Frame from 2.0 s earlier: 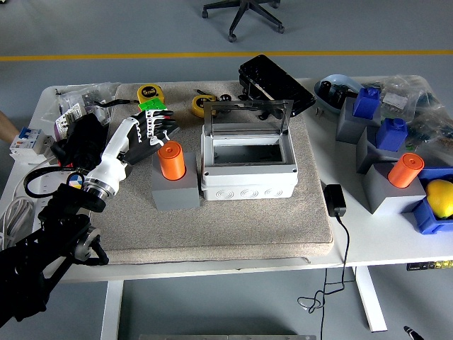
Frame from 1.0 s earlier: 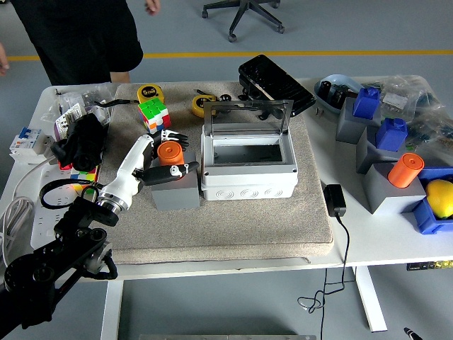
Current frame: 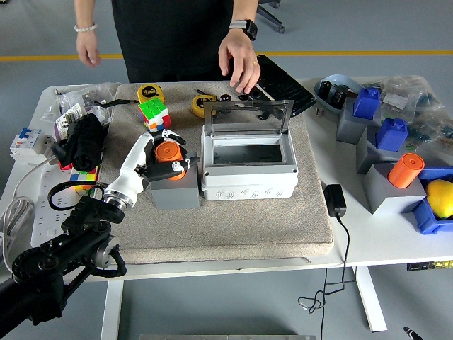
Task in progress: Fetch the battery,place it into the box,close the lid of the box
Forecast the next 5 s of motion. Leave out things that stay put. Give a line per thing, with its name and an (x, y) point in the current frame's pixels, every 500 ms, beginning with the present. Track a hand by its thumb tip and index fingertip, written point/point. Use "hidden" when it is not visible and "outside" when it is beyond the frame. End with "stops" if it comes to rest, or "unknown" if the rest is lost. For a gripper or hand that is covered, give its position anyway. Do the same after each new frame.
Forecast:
orange cylindrical battery: (171, 161) (169, 161) (177, 161) (202, 144) (246, 139) (254, 143) (245, 143) (236, 151) stops
left robot hand: (198, 159)/(185, 142) (197, 154)/(182, 149) (207, 152)/(193, 147) (237, 150)/(224, 132) (281, 151)/(272, 128) (283, 159)/(280, 130) (276, 156)/(272, 128) (274, 161)/(279, 134) (285, 155)/(289, 120) (241, 150)/(239, 119) (227, 160)/(224, 134)
human hand with bracelet on the left: (98, 59)/(93, 67) (141, 44)/(137, 52) (134, 66)/(132, 72) (136, 67)/(133, 73) (136, 68)/(134, 75) stops
human hand with watch on the right: (225, 74)/(232, 86) (229, 101)/(239, 120) (228, 106)/(241, 127) stops

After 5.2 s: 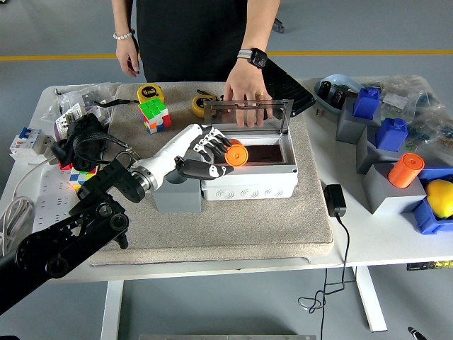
orange cylindrical battery: (235, 153) (252, 151) stops
transparent box lid: (248, 118) (248, 118) (248, 118) (248, 118) (248, 118) (250, 134) (250, 145) (250, 150) stops
left robot hand: (233, 169)/(231, 144) (273, 164)/(273, 140) (294, 136)/(294, 108) (279, 110)/(269, 77) (265, 122)/(254, 89) (273, 150)/(261, 124) (275, 135)/(266, 113) (228, 86)/(224, 73) (123, 33)/(126, 34) (65, 32)/(75, 41) (62, 39)/(77, 53)
human hand with bracelet on the left: (138, 71)/(136, 77) (136, 69)/(134, 76) (137, 71)/(134, 77) (138, 71)/(135, 78) (139, 71)/(136, 78) (139, 71)/(136, 78) (138, 62)/(136, 69) (138, 55)/(137, 62) outside outside outside
human hand with watch on the right: (226, 104)/(241, 127) (226, 104)/(239, 126) (226, 104)/(240, 127) (226, 104)/(240, 126) (228, 104)/(240, 125) (230, 107)/(241, 120) (228, 101)/(240, 118) (186, 72)/(199, 91) (125, 35)/(138, 51) outside outside

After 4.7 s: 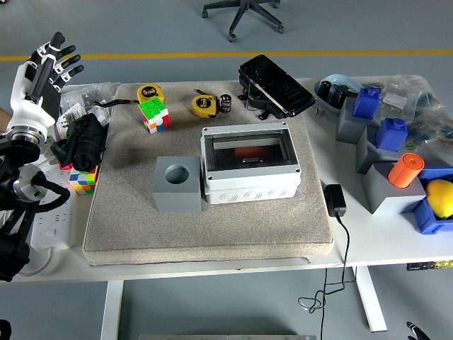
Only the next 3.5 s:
left robot hand: (59, 34)/(74, 47) (64, 42)/(79, 57) (62, 47)/(75, 61) (65, 56)/(78, 71) (70, 57)/(83, 72) (73, 59)/(85, 73) (73, 57)/(85, 72) (76, 57)/(88, 72)

